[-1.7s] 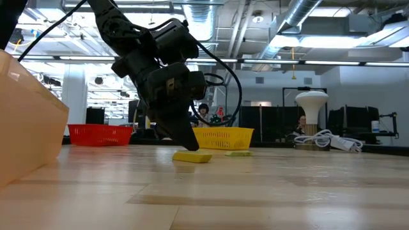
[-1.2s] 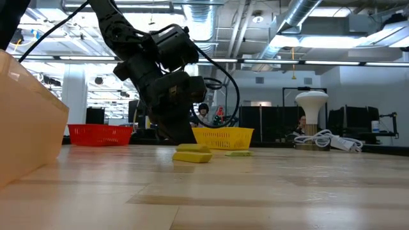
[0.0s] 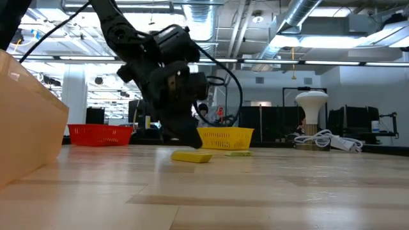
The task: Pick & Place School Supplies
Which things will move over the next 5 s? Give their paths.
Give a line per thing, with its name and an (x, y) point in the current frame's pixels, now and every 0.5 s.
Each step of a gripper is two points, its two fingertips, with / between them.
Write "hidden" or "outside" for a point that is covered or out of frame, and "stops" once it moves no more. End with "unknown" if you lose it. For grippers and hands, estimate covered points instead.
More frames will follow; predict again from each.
robot's left gripper: (198, 146)/(198, 146) (194, 157)/(194, 157) (198, 138)/(198, 138) (188, 146)/(188, 146) (186, 153)/(186, 153) (184, 160)/(184, 160) (187, 155)/(187, 155) (200, 68)/(202, 57) (183, 106)/(187, 92) (185, 143)/(191, 135) (193, 136)/(200, 127)

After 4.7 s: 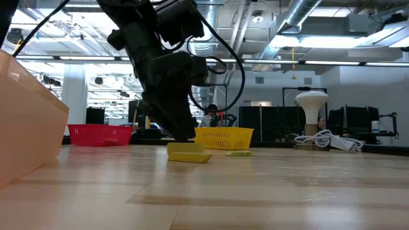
yellow eraser: (185, 151) (187, 151) (187, 151) (187, 151) (187, 151) (187, 151) (190, 141) (175, 96) hidden hidden hidden
robot's left gripper: (185, 144)/(191, 137) (193, 135)/(200, 127) (193, 136)/(199, 127) (187, 139)/(193, 133) (182, 143)/(187, 135) (182, 160)/(187, 156) (191, 155)/(192, 155) (190, 91)/(191, 90) (124, 106)/(125, 106) (108, 121)/(110, 121) (107, 121)/(116, 118)

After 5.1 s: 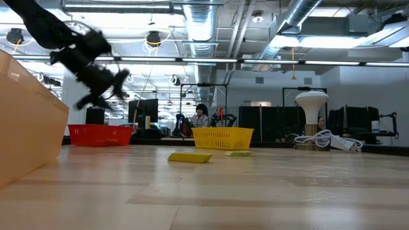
robot's left gripper: (120, 114)/(129, 108) (178, 50)/(178, 38) (188, 92)/(188, 91) (191, 129)/(191, 129) (187, 146)/(187, 146) (187, 151)/(187, 151) (192, 155)/(192, 155) (194, 142)/(194, 142) (194, 152)/(194, 152) (191, 157)/(191, 157) (196, 152)/(196, 152)

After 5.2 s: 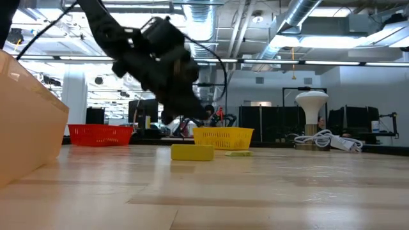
yellow eraser: (192, 152) (192, 152) (192, 152) (192, 152) (192, 152) (190, 142) (183, 93) (142, 98) (104, 114) hidden hidden
robot's left gripper: (206, 120)/(206, 119) (187, 107)/(186, 87) (180, 123)/(177, 109) (197, 144)/(196, 135) (195, 164)/(196, 159) (189, 170)/(190, 169) (205, 91)/(206, 90) (139, 96)/(140, 95) (111, 118)/(112, 117) (117, 113)/(125, 108) (159, 34)/(160, 23)

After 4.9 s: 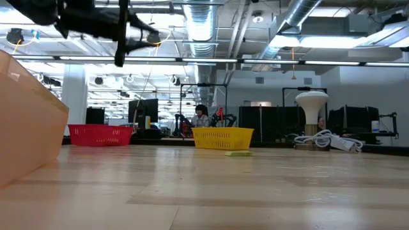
robot's left gripper: (156, 45)/(158, 34) (164, 24)/(166, 11) (168, 30)/(171, 18) (170, 24)/(172, 12) (171, 23)/(171, 10) (171, 23)/(171, 10) (171, 23)/(171, 10) (170, 24)/(171, 11) (170, 27)/(171, 14) stops
robot's right gripper: outside (258, 23)/(258, 24) (234, 79)/(234, 79) (224, 120)/(224, 120) (237, 140)/(237, 140) (240, 133)/(240, 133) (242, 135)/(242, 135) (244, 137)/(244, 137) (236, 155)/(236, 155) (237, 160)/(237, 160) (229, 127)/(229, 127)

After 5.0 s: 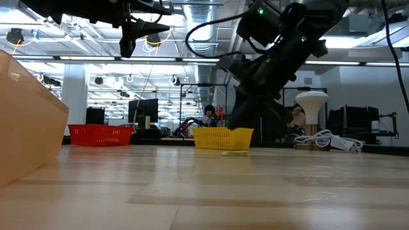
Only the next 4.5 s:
robot's left gripper: (170, 27)/(171, 14) (170, 27)/(171, 14) (170, 27)/(171, 14) (170, 27)/(171, 14) (170, 27)/(171, 15) (170, 27)/(171, 15) (166, 41)/(167, 29) (167, 38)/(168, 26) (175, 59)/(176, 51) (176, 61)/(178, 54)
robot's right gripper: (229, 127)/(229, 127) (230, 142)/(230, 142) (233, 147)/(233, 147) (232, 156)/(232, 156) (237, 162)/(237, 162) (240, 164)/(240, 164) (247, 172)/(247, 172) (245, 156)/(245, 156) (233, 140)/(234, 141) (270, 117)/(267, 125)

